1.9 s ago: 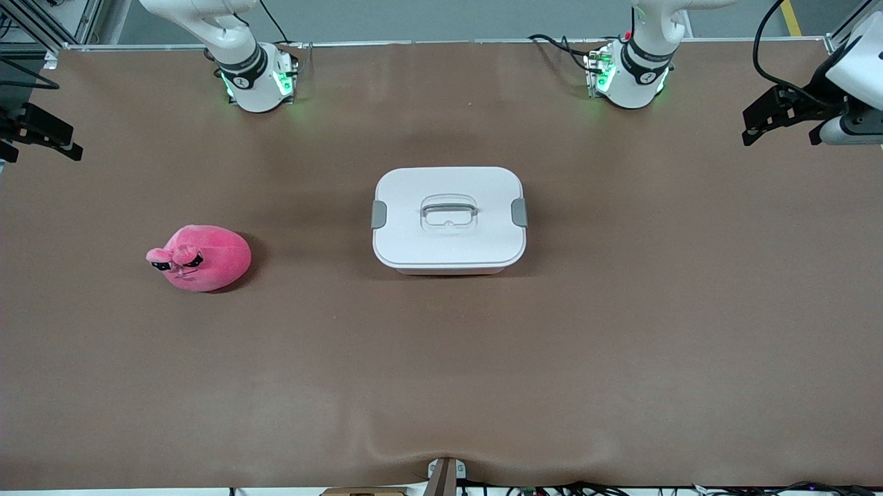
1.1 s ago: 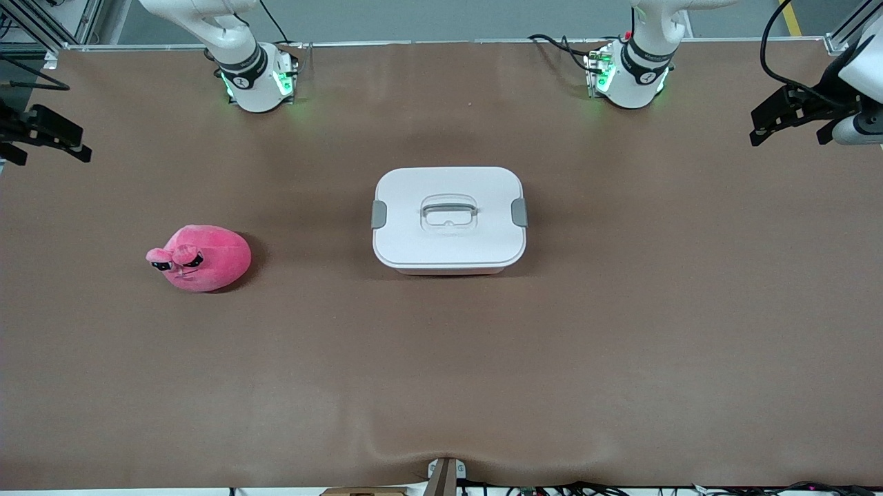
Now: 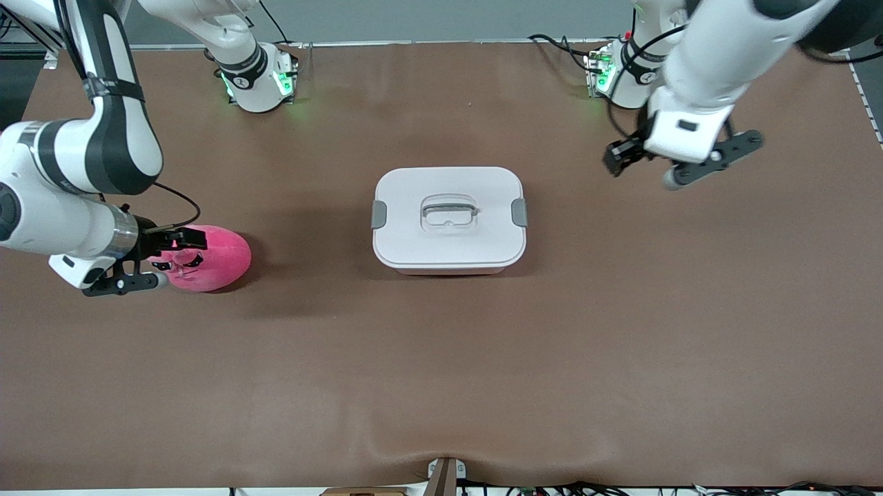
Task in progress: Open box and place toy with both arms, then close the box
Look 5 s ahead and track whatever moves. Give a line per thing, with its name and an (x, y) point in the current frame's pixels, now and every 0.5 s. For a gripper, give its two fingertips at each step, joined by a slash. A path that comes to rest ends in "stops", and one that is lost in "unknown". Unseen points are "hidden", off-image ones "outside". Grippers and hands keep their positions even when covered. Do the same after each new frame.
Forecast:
pink plush toy: (201, 258) (201, 258) (201, 258) (204, 258) (204, 256) (201, 259) (219, 261) (236, 266) (252, 256) (344, 205) (388, 192)
white box lid with grey handle: (448, 218) (448, 218) (448, 218) (448, 218) (448, 218) (448, 218) (450, 216) (456, 216) (513, 240) (594, 264) (639, 276)
robot's left gripper: (617, 172)/(649, 157) (525, 194)/(545, 171) (471, 204)/(482, 179) (455, 210)/(459, 185) (453, 214)/(454, 192) (451, 209)/(451, 202) (450, 209)/(450, 206) (454, 206)/(454, 203) (515, 229)/(516, 226) (600, 257)/(602, 254) (660, 276)/(662, 274)
robot's right gripper: (159, 250)/(202, 244) (172, 257)/(212, 248) (166, 258)/(205, 250) (177, 254)/(192, 252) (182, 250)/(185, 250) (167, 245)/(169, 244) (183, 247)/(185, 246) (202, 248)/(205, 246) (226, 231)/(228, 229) (322, 174)/(323, 171) (388, 141)/(388, 138)

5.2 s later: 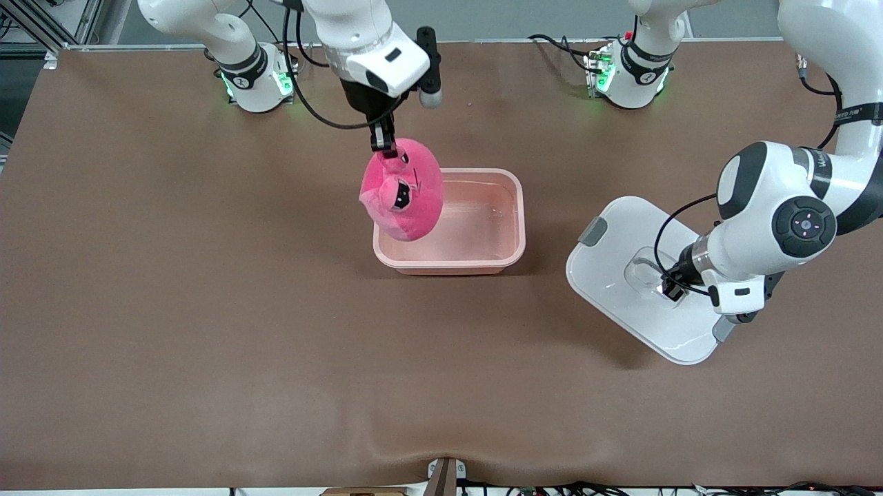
pink plush toy: (402, 190) (404, 214) (403, 215) (413, 216) (465, 223) (465, 223) (465, 223) (465, 223) (465, 223) hidden hidden
white box lid with grey handle: (655, 281) (666, 278) (665, 274) (665, 273) (664, 272) (656, 266) (622, 249) (587, 231) (552, 218) (511, 218) (471, 219)
robot's left gripper: (666, 279)/(668, 277) (679, 279)/(681, 276) (677, 275)/(679, 273) (677, 274)/(679, 272) (675, 273)/(677, 271) (675, 271)/(677, 269) (670, 259)/(672, 257) (624, 234)/(626, 232) (554, 212)/(555, 209) (487, 200)/(488, 197) (464, 205)/(463, 202)
robot's right gripper: (391, 155)/(391, 152) (397, 181)/(397, 179) (397, 182)/(397, 180) (398, 183)/(397, 178) (387, 197)/(382, 162) (293, 209)/(312, 164) (163, 202)/(214, 171) (58, 202)/(118, 186) (36, 193)/(90, 188) stops

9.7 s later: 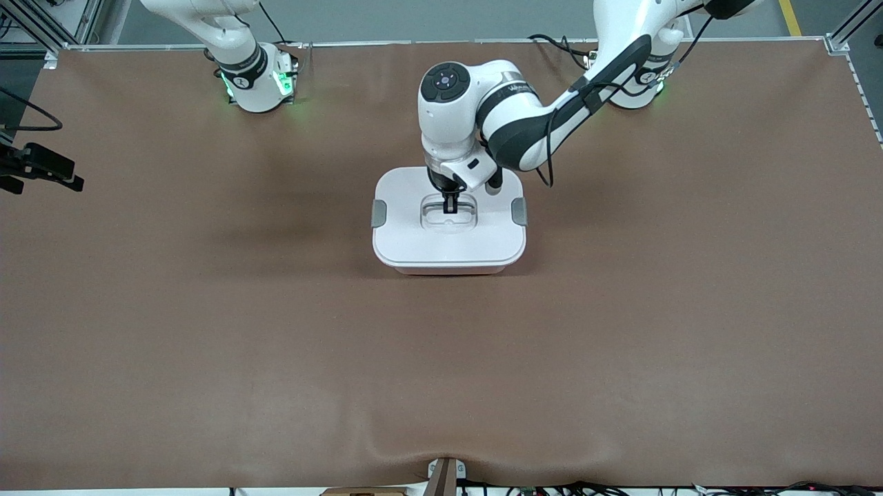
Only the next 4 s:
robot's left gripper: (451, 207)/(451, 204) (452, 218)/(452, 196) (486, 243)/(492, 202) (572, 244)/(597, 203) (656, 225)/(704, 199) (703, 187)/(763, 171) (751, 164)/(813, 156) (759, 149)/(818, 141) (767, 150)/(827, 142)
robot's right gripper: (24, 189)/(79, 186) (23, 189)/(79, 186) (22, 189)/(78, 186) (25, 188)/(81, 187) (29, 189)/(84, 187) (30, 188)/(85, 186) (34, 184)/(88, 183) (43, 187)/(98, 184) (43, 186)/(98, 183)

